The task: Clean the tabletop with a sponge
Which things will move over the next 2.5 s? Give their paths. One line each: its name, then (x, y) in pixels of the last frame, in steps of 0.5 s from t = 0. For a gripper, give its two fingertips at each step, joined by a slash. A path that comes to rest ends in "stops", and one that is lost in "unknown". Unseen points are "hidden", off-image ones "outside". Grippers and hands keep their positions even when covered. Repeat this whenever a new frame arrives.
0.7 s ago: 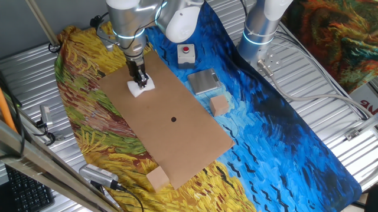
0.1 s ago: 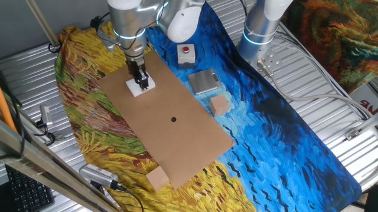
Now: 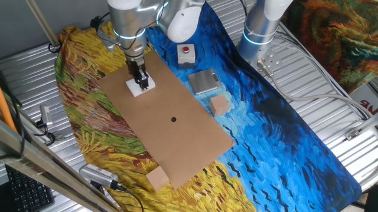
gripper: (143, 89)/(137, 81) (144, 90)/(135, 78) (144, 90)/(135, 78) (143, 86)/(134, 73) (143, 81)/(134, 68) (144, 78)/(135, 65)

